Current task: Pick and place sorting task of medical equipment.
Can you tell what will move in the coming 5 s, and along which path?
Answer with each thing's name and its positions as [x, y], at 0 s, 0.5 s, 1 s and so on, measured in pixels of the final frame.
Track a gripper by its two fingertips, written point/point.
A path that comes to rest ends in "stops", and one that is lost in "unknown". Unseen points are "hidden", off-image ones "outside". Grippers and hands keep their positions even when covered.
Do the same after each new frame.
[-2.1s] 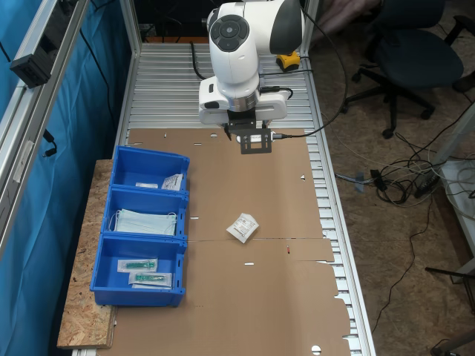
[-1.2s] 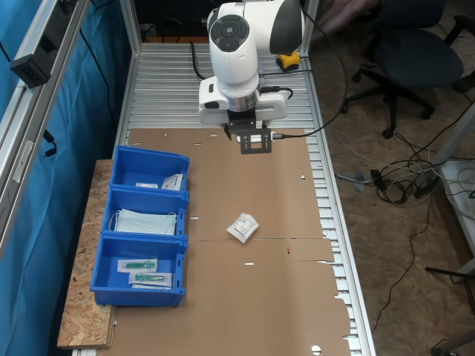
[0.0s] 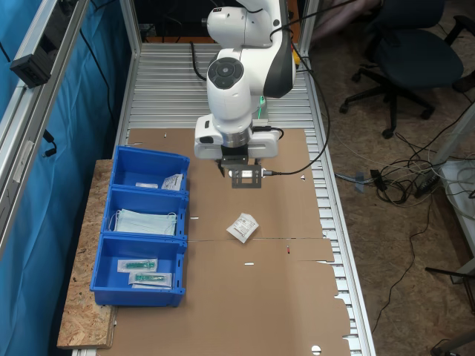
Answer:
gripper: [224, 174]/[254, 174] [222, 192]/[250, 193] [225, 196]/[252, 198] [226, 202]/[252, 204] [228, 204]/[253, 208] [225, 204]/[249, 209] [222, 206]/[246, 212] [221, 209]/[245, 216] [230, 212]/[253, 218] [241, 219]/[265, 224] [239, 222]/[263, 227]

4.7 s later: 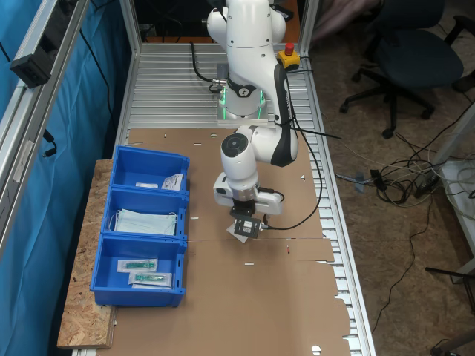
gripper: [241, 221]/[265, 226] [236, 222]/[260, 228] [232, 222]/[255, 229] [232, 223]/[255, 229] [232, 225]/[255, 231] [232, 225]/[256, 231] [234, 225]/[257, 231] stops

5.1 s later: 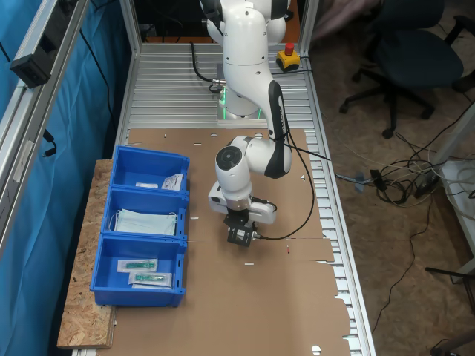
white gauze packet: [243, 228] [244, 229] [244, 228] [243, 217] [231, 199] [206, 182] [182, 166] [161, 153] [154, 157] [148, 159] [147, 162]
gripper: [239, 227]/[255, 232] [246, 229]/[250, 230] [246, 228]/[250, 229] [246, 217]/[250, 218] [229, 200]/[233, 201] [197, 177]/[201, 178] [177, 157]/[181, 159] [163, 148]/[167, 149] [154, 152]/[158, 153] [154, 155]/[157, 156] [152, 158]/[155, 160]

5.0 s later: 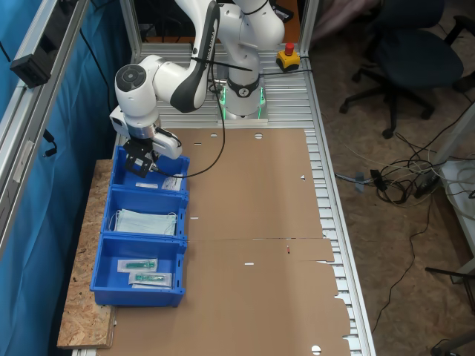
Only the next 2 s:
white gauze packet: [147, 162] [145, 162] [145, 163] [150, 168] [162, 180]
gripper: [152, 158]/[155, 160] [149, 161]/[152, 163] [148, 162]/[151, 163] [148, 162]/[151, 164] [141, 159]/[159, 167]

